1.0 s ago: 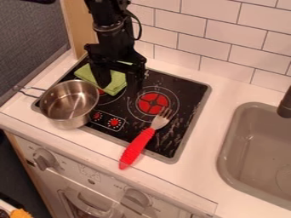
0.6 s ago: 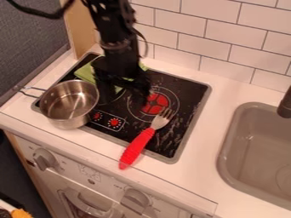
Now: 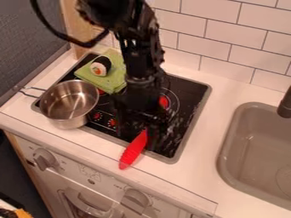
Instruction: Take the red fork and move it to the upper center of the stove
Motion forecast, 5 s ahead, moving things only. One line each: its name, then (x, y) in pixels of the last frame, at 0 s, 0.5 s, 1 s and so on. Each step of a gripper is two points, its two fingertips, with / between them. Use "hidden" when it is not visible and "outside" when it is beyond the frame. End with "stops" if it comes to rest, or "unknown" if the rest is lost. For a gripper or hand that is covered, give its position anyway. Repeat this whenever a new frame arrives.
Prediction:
red-handled fork: (145, 138) (146, 139) (148, 140) (147, 140) (145, 140) (144, 141) (144, 141) (138, 138) (138, 134) (137, 108) (144, 85)
black robot gripper: (123, 138)/(154, 147) (130, 141)/(148, 147) (132, 141)/(144, 144) (132, 141)/(147, 145) (131, 140)/(150, 147) (130, 139)/(153, 149) (128, 139)/(156, 150) (128, 138)/(145, 147) (128, 137)/(145, 144) (128, 109)/(143, 115) (135, 84)/(147, 87)

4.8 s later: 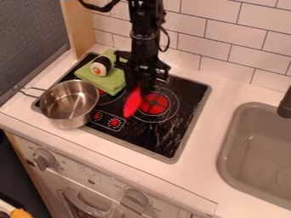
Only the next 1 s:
red-handled fork: (140, 89) (148, 81) (151, 83)
black robot gripper: (131, 91)/(145, 96) (137, 77)/(149, 80) (133, 78)/(153, 86)

